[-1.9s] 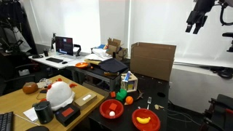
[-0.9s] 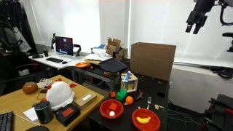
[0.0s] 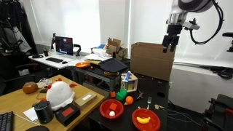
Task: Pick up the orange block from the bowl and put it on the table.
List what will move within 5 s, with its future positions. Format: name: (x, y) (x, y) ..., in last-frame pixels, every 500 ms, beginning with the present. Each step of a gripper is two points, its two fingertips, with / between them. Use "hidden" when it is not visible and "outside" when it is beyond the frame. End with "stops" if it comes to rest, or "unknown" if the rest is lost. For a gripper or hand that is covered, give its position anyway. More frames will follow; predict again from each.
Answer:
gripper: (171, 52)/(165, 53) (161, 62)/(155, 64) (152, 71)/(145, 73) (144, 78)/(138, 81) (139, 86)/(134, 90) (138, 95)/(133, 102) (132, 98)/(128, 105) (126, 100)/(121, 107) (121, 98)/(117, 105) (118, 100)/(113, 107) (116, 102)/(111, 109)

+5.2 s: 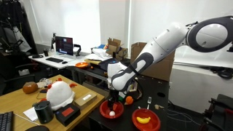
orange block: (114, 107) (114, 106) (114, 106) (121, 99) (131, 89) (140, 82) (147, 81) (150, 83) (151, 87) (148, 91) (148, 91)
red bowl: (112, 109) (112, 109) (112, 109) (114, 107) (116, 106) stops
small white ball: (112, 114) (112, 113) (112, 113) (114, 111) (115, 109) stops
gripper: (117, 102)/(112, 109) (117, 103)/(112, 110) (115, 105)/(112, 109) (120, 98)/(117, 102) (132, 86)/(129, 89) (141, 79)/(138, 82) (149, 78)/(145, 80) (153, 82)/(148, 83) (155, 86)/(150, 86) (150, 91)/(145, 90) (150, 90)/(145, 90)

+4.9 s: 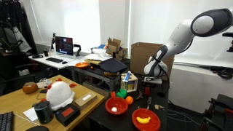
gripper: (150, 90)/(145, 90) (156, 88)/(147, 88) (155, 81)/(147, 83) (152, 83)/(144, 86) (146, 91)/(140, 96) (138, 96)/(131, 103) (130, 97)/(123, 103) (127, 98)/(119, 104) (130, 90)/(123, 95) (139, 72)/(133, 77) (145, 61)/(140, 65)

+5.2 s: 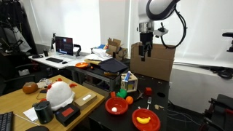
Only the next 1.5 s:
gripper: (148, 57)/(143, 61) (155, 48)/(149, 51) (160, 41)/(154, 43) (163, 38)/(156, 40)

